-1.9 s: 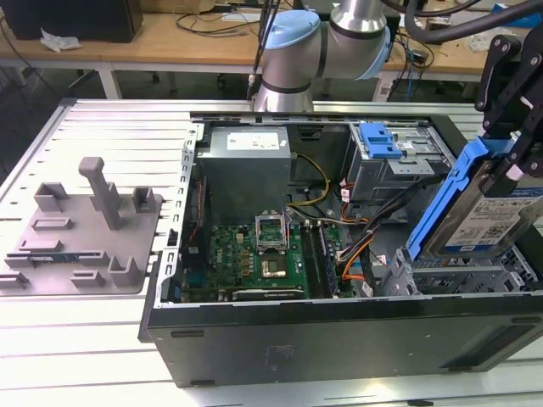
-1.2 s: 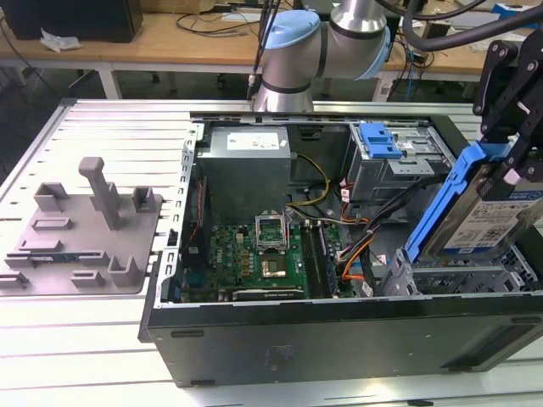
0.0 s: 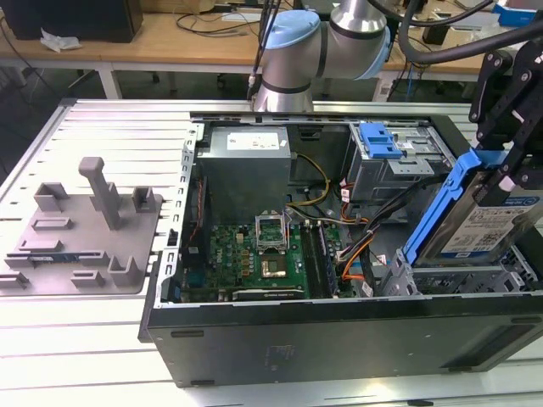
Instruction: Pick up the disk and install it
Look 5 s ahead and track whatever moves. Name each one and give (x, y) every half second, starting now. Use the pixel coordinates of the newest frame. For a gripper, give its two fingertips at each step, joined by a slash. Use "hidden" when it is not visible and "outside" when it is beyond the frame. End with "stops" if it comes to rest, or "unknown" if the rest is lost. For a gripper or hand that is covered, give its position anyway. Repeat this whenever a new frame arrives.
hard disk in blue caddy: (478, 209) (477, 212) (475, 215) (473, 217) (472, 220) (470, 223) (468, 226) (467, 229) (453, 249) (431, 282) (431, 282)
gripper: (473, 171)/(488, 193) (471, 176)/(485, 197) (469, 179)/(483, 200) (467, 182)/(480, 203) (465, 185)/(478, 206) (463, 189)/(476, 210) (460, 193)/(473, 214) (458, 197)/(471, 218) (456, 195)/(472, 221) stops

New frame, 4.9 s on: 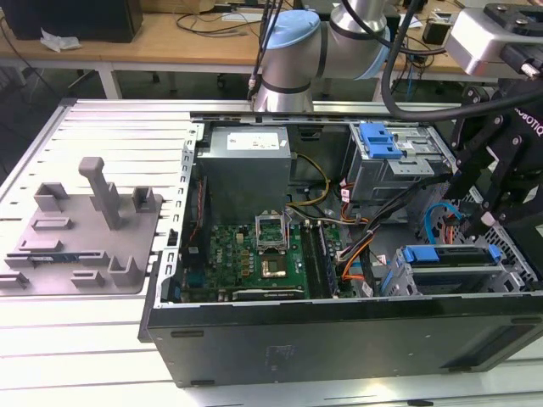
gripper: (455, 192)/(474, 224) (455, 193)/(474, 224) (455, 193)/(474, 224) (451, 187)/(469, 217) (446, 181)/(465, 208) (438, 167)/(456, 190) (436, 163)/(455, 182) (439, 161)/(459, 179) (442, 160)/(462, 177) (451, 161)/(471, 178) (476, 160)/(499, 178)

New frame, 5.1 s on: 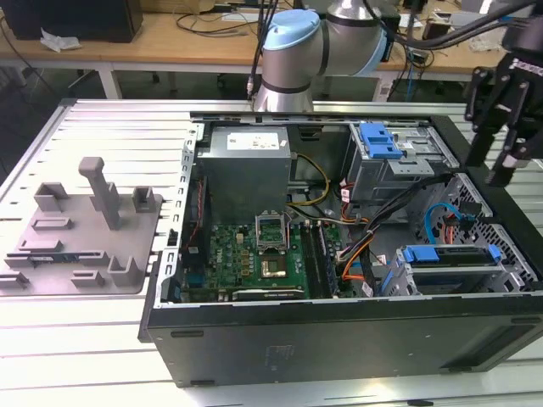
gripper: (480, 160)/(503, 178) (483, 160)/(504, 177) (487, 153)/(509, 169) (488, 154)/(507, 170) (488, 157)/(505, 172) (489, 162)/(506, 177) (484, 168)/(500, 182) (481, 175)/(492, 186) (481, 182)/(488, 189) (480, 182)/(488, 188) (476, 185)/(483, 191)

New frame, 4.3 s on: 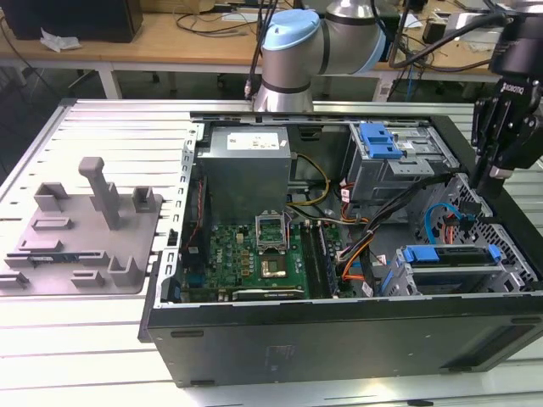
gripper: (482, 184)/(489, 190) (477, 183)/(485, 188) (472, 192)/(479, 198) (470, 195)/(477, 201) (472, 197)/(479, 204) (471, 198)/(478, 204) (473, 200)/(475, 202) (473, 200)/(475, 202) (471, 200)/(473, 202) (473, 201)/(475, 204) (478, 203)/(480, 206)

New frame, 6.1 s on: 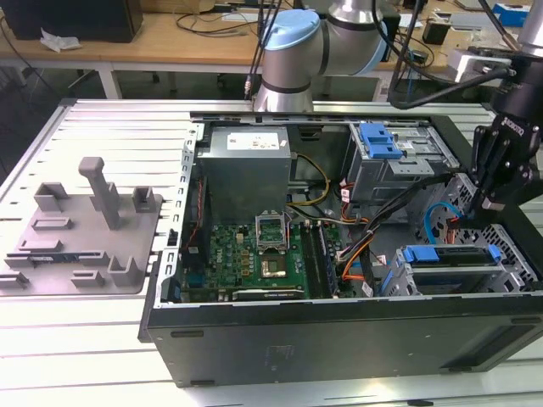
gripper: (479, 213)/(481, 217) (477, 215)/(479, 219) (475, 215)/(477, 219) (474, 213)/(476, 217) (474, 213)/(476, 217) (478, 217)/(481, 221) (480, 220)/(483, 224) (478, 221)/(481, 225) (480, 224)/(483, 228) stops

